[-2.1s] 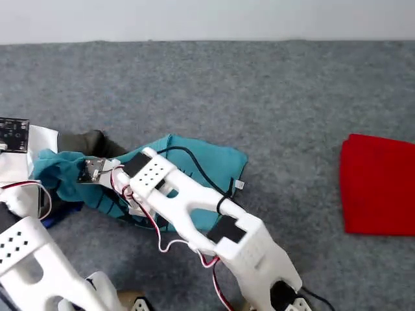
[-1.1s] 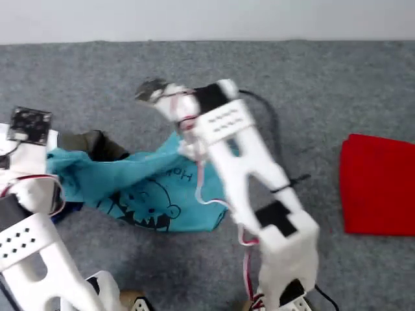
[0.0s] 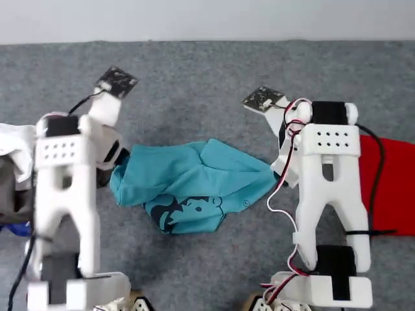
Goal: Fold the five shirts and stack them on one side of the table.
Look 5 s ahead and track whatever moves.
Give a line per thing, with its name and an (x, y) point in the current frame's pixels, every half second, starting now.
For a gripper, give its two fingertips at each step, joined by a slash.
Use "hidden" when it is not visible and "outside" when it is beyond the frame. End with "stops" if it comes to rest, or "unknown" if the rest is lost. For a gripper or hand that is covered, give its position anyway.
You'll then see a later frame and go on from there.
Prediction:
teal printed T-shirt: (189, 183) (190, 183) (188, 176) (184, 160) (179, 144) (175, 124) (167, 110) (162, 122) (171, 144) (181, 159) (192, 145)
left gripper: (128, 155)/(106, 180) (140, 157)/(117, 170) (141, 144)/(120, 149) (127, 109)/(113, 112) (112, 73)/(105, 76) (75, 32)/(71, 35) (20, 2)/(17, 6) (9, 4)/(8, 10) (23, 10)/(26, 18) (45, 15)/(50, 24) (100, 19)/(100, 24)
right gripper: (278, 171)/(276, 174) (277, 173)/(275, 177) (278, 170)/(277, 173) (283, 156)/(282, 159) (288, 143)/(286, 146) (306, 105)/(304, 110) (358, 59)/(355, 68) (395, 69)/(392, 79) (379, 97)/(375, 105) (359, 114)/(354, 120) (327, 85)/(324, 91)

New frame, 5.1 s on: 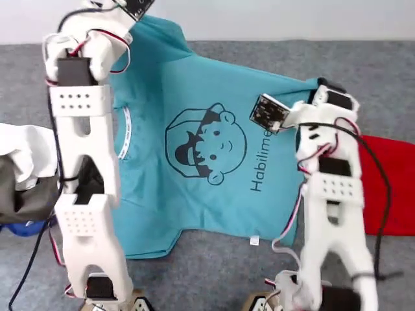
teal printed T-shirt: (195, 143) (197, 131) (199, 130) (197, 155) (198, 165) (199, 171) stops
left gripper: (112, 19)/(110, 23) (117, 8)/(115, 12) (119, 22)/(117, 26) (132, 93)/(129, 96) (133, 114)/(130, 117) (133, 166)/(130, 168) (132, 186)/(128, 189) (125, 201)/(116, 206) (133, 200)/(119, 205) (163, 198)/(149, 200) (175, 215)/(163, 218)
right gripper: (320, 80)/(318, 85) (314, 54)/(313, 60) (312, 53)/(310, 58) (305, 108)/(303, 111) (305, 138)/(303, 142) (305, 162)/(303, 166) (302, 180)/(301, 184) (306, 183)/(301, 188) (309, 175)/(298, 182) (305, 168)/(292, 178) (307, 168)/(294, 177)

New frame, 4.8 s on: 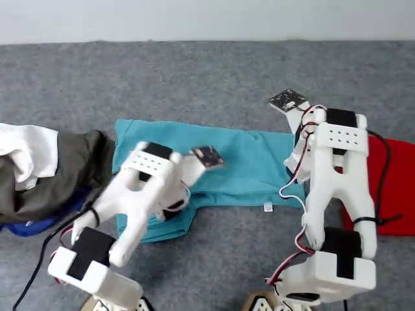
left gripper: (176, 212)/(163, 215) (172, 220)/(163, 223) (175, 193)/(163, 196) (174, 189)/(161, 192) (172, 185)/(159, 188) (169, 178)/(156, 181) (158, 159)/(148, 162) (147, 141)/(140, 143) (155, 150)/(148, 150) (160, 170)/(153, 169) (147, 191)/(140, 191)
right gripper: (305, 168)/(292, 178) (311, 168)/(298, 177) (311, 168)/(298, 177) (311, 164)/(298, 172) (310, 159)/(298, 166) (309, 154)/(297, 160) (306, 149)/(295, 153) (303, 143)/(292, 145) (303, 141)/(294, 142) (302, 144)/(295, 144) (294, 153)/(287, 153)

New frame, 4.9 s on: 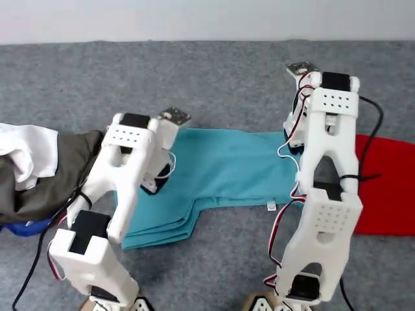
teal printed T-shirt: (200, 176) (200, 176) (200, 176) (200, 176) (200, 176) (200, 176) (202, 173) (208, 167) stops
left gripper: (156, 192)/(148, 192) (111, 184)/(104, 187) (27, 207)/(21, 209) (9, 218)/(4, 220) stops
right gripper: (300, 152)/(292, 152) (271, 156)/(263, 157) (176, 197)/(171, 202) (145, 233)/(141, 247) (143, 231)/(142, 247) (144, 228)/(143, 234) (146, 209)/(145, 213) (155, 181)/(154, 185) (164, 166)/(163, 170) (167, 160)/(165, 165) (162, 165)/(159, 171)

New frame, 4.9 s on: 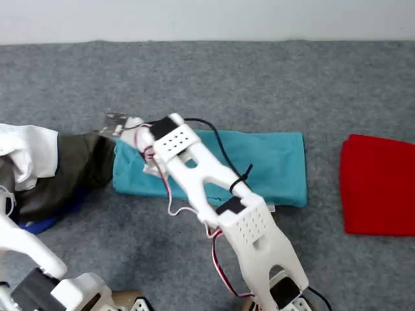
teal printed T-shirt: (209, 165) (209, 165) (209, 165) (209, 165) (209, 165) (209, 165) (208, 167) (206, 167) (204, 168) (199, 167) (193, 165)
right gripper: (161, 167)/(158, 174) (167, 157)/(163, 163) (198, 168)/(193, 174) (263, 168)/(253, 173) (297, 166)/(283, 172) (299, 170)/(290, 177) (290, 172)/(287, 175) (262, 167)/(259, 170) (234, 162)/(231, 165) (205, 160)/(202, 163) (178, 151)/(176, 154)

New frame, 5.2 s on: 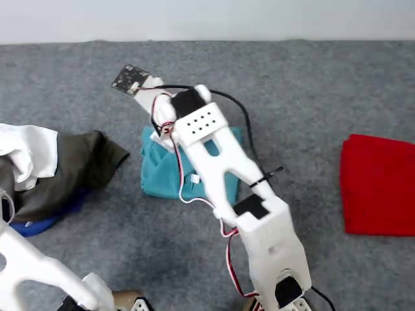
right gripper: (169, 144)/(166, 147) (166, 140)/(160, 146) (183, 151)/(176, 156) (183, 172)/(178, 177) (172, 167)/(169, 171) (146, 172)/(143, 176) (153, 138)/(150, 142) (156, 136)/(153, 141) (160, 135)/(156, 140) (178, 139)/(174, 143) (202, 154)/(196, 157)

